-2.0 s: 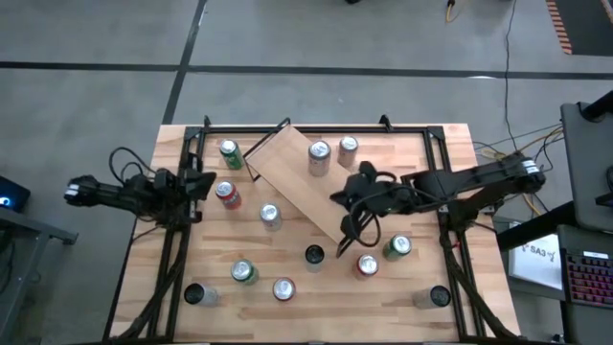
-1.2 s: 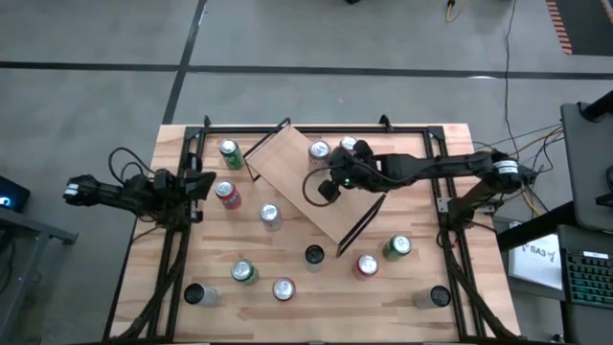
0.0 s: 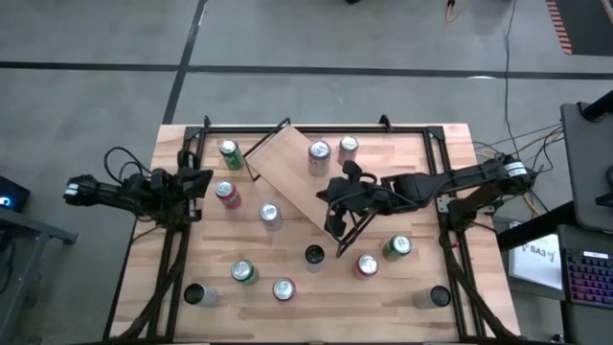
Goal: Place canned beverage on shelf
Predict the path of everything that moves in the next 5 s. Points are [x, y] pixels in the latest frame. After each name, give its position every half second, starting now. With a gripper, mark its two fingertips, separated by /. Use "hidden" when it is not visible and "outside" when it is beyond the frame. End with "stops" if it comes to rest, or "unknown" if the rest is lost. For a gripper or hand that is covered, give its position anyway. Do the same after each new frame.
robot's left gripper: [214, 172]/[214, 172] [213, 172]/[213, 172] [213, 172]/[213, 172] [215, 173]/[215, 173] [220, 176]/[220, 176] [225, 182]/[225, 182] [228, 183]/[228, 183] [228, 183]/[228, 183] [236, 187]/[236, 187] [248, 194]/[248, 194] [266, 205]/[266, 205]
robot's right gripper: [317, 195]/[317, 195] [304, 189]/[304, 189] [305, 189]/[305, 189] [323, 219]/[323, 219] [326, 233]/[326, 233] [326, 233]/[326, 233] [326, 233]/[326, 233] [330, 233]/[330, 233] [342, 227]/[342, 227] [354, 220]/[354, 220] [355, 220]/[355, 220]

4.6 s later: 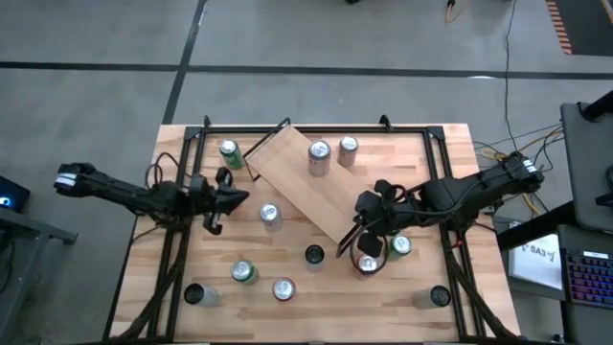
robot's left gripper: [250, 195]/[250, 195] [269, 209]/[269, 209] [277, 232]/[277, 232] [267, 242]/[267, 242] [266, 247]/[266, 247] [268, 246]/[268, 246] [269, 245]/[269, 245] [271, 239]/[271, 239] [271, 236]/[271, 236] [268, 240]/[268, 240] [280, 250]/[280, 250]
robot's right gripper: [354, 220]/[354, 220] [355, 220]/[355, 220] [360, 221]/[360, 221] [366, 224]/[366, 224] [372, 243]/[372, 243] [374, 257]/[374, 257] [373, 259]/[373, 259] [365, 255]/[365, 255] [355, 264]/[355, 264] [351, 266]/[351, 266] [347, 265]/[347, 265]

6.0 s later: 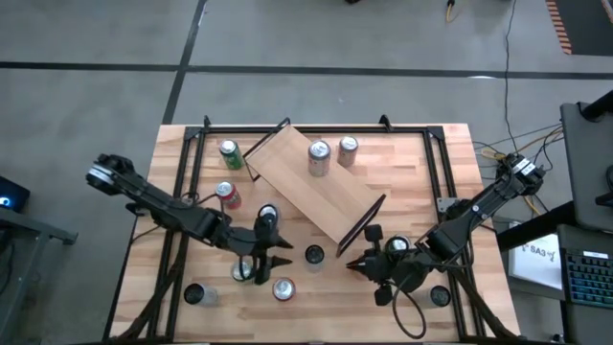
tall silver can with black lid: [314, 259] [314, 259] [314, 259] [314, 259] [314, 259] [314, 258] [314, 257] [312, 256] [307, 254] [297, 241] [284, 196]
robot's left gripper: [294, 248]/[293, 262] [305, 247]/[305, 265] [306, 244]/[307, 265] [313, 245]/[313, 269] [317, 246]/[317, 270] [320, 246]/[321, 267] [319, 247]/[320, 264] [318, 246]/[317, 264] [312, 243]/[311, 262] [299, 225]/[299, 244] [277, 167]/[284, 182]

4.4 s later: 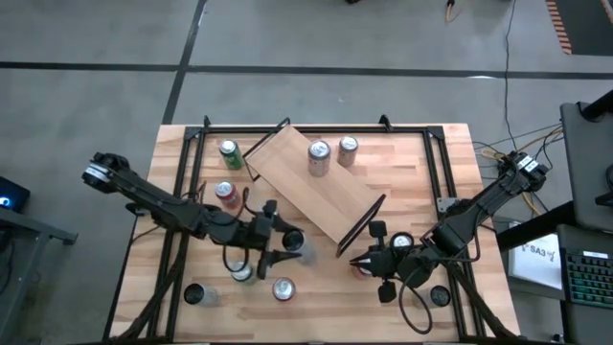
tall silver can with black lid: [300, 247] [287, 205] [276, 168] [274, 159] [274, 157] [276, 158] [278, 160] stops
robot's left gripper: [303, 232]/[301, 251] [280, 177]/[287, 193] [276, 152]/[283, 166] [273, 141]/[281, 155] [275, 139]/[284, 153] [277, 140]/[286, 154] [278, 141]/[287, 154] [279, 143]/[287, 157] [279, 142]/[289, 157] [278, 140]/[288, 156] [268, 140]/[277, 157]
robot's right gripper: [350, 263]/[350, 263] [350, 263]/[350, 263] [349, 262]/[349, 262] [348, 256]/[348, 256] [348, 257]/[348, 257] [348, 257]/[348, 257] [348, 257]/[348, 257] [348, 257]/[348, 257] [348, 257]/[348, 257] [348, 257]/[348, 257] [338, 242]/[338, 242]

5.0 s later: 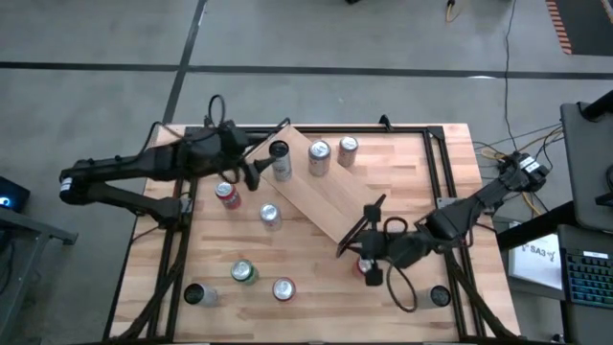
tall silver can with black lid: [281, 161] [281, 161] [281, 161] [281, 161] [281, 159] [282, 154] [284, 151] [284, 151] [284, 151] [285, 148] [285, 143]
robot's left gripper: [268, 140]/[277, 157] [262, 173]/[268, 189] [239, 172]/[240, 178] stops
robot's right gripper: [338, 242]/[338, 242] [313, 199]/[313, 199] [289, 180]/[289, 180] [275, 166]/[275, 166] [271, 156]/[271, 156] [274, 144]/[274, 144] [273, 151]/[273, 151] [285, 159]/[285, 159] [286, 152]/[286, 152] [285, 144]/[285, 144] [285, 137]/[285, 137]

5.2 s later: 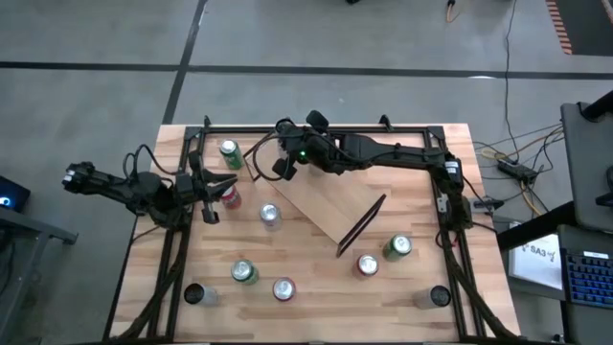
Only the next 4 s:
robot's right gripper: [285, 136]/[285, 136] [284, 135]/[284, 135] [284, 138]/[284, 138] [287, 131]/[287, 131] [283, 128]/[283, 128] [292, 118]/[292, 118] [291, 121]/[291, 121] [280, 138]/[280, 138] [285, 128]/[285, 128]

